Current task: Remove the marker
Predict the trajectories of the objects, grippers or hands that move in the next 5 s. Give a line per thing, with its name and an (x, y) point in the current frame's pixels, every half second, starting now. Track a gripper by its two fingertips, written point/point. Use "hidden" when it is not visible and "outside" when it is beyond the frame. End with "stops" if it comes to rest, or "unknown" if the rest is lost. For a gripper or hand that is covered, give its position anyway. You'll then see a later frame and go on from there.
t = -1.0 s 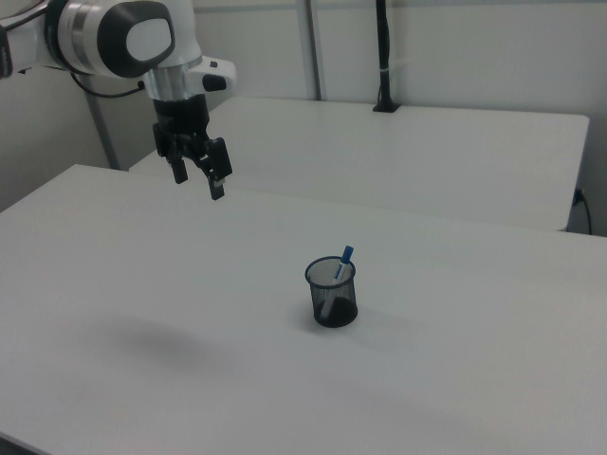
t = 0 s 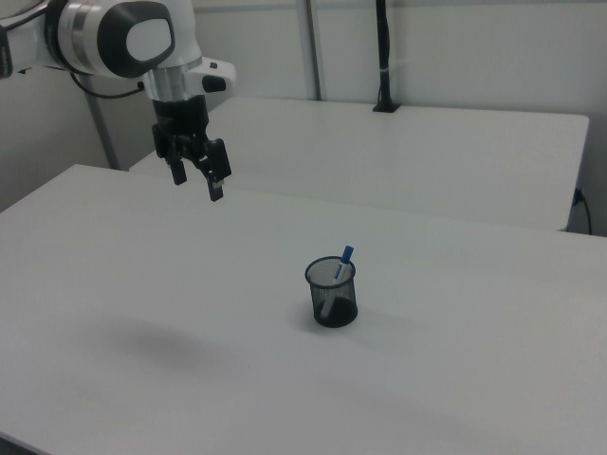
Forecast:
blue and white marker: (337, 282) (337, 282) (337, 282) (337, 282) (337, 282) (337, 282) (338, 267) (340, 245) (341, 223) (270, 262) (192, 307)
gripper: (217, 198)/(184, 183) (225, 201)/(190, 187) (311, 222)/(271, 210) (357, 243)/(320, 231) (368, 254)/(337, 243) (363, 256)/(341, 248) (357, 255)/(347, 252) (356, 250)/(349, 248) (354, 191)/(346, 188) (282, 198)/(274, 196) (216, 276)/(209, 273)

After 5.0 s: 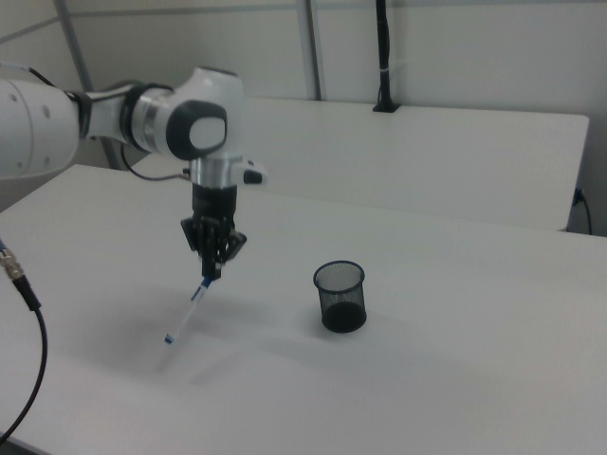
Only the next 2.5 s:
blue and white marker: (190, 308) (190, 329) (190, 349) stops
gripper: (216, 279)/(209, 276) (216, 317)/(209, 314) (221, 324)/(206, 318) (230, 281)/(198, 269) (220, 214)/(186, 199) (221, 201)/(188, 187)

